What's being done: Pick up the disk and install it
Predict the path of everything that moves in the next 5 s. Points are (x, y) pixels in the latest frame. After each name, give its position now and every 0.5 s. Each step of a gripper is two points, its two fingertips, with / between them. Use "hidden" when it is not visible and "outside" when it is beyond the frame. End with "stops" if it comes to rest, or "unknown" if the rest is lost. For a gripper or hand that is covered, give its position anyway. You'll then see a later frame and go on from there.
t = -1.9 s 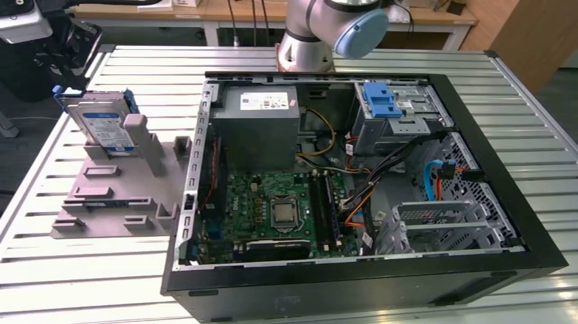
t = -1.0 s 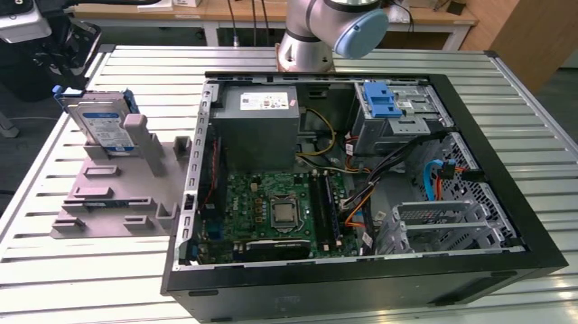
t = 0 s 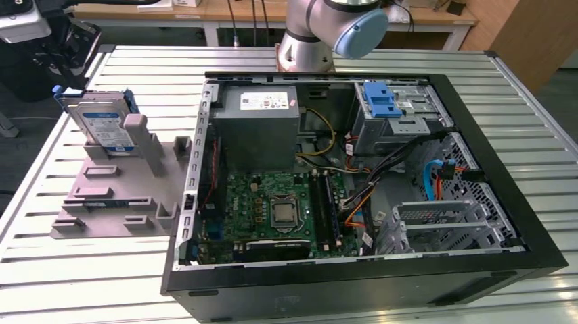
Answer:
black robot gripper: (78, 91)/(85, 89) (73, 89)/(80, 87) (69, 88)/(76, 86) (66, 87)/(73, 85) stops

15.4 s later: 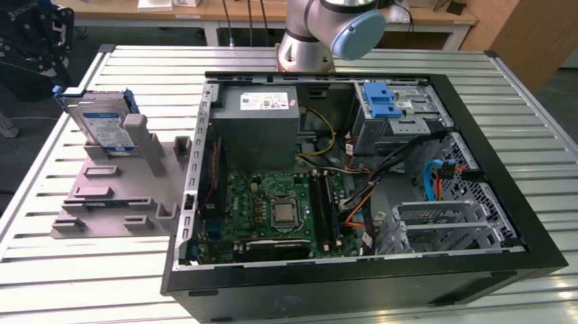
black robot gripper: (66, 89)/(70, 85) (66, 89)/(69, 85) (65, 90)/(69, 85) (65, 90)/(69, 85) (63, 92)/(70, 83) (58, 97)/(74, 77) (60, 100)/(76, 78) (62, 102)/(77, 79) stops

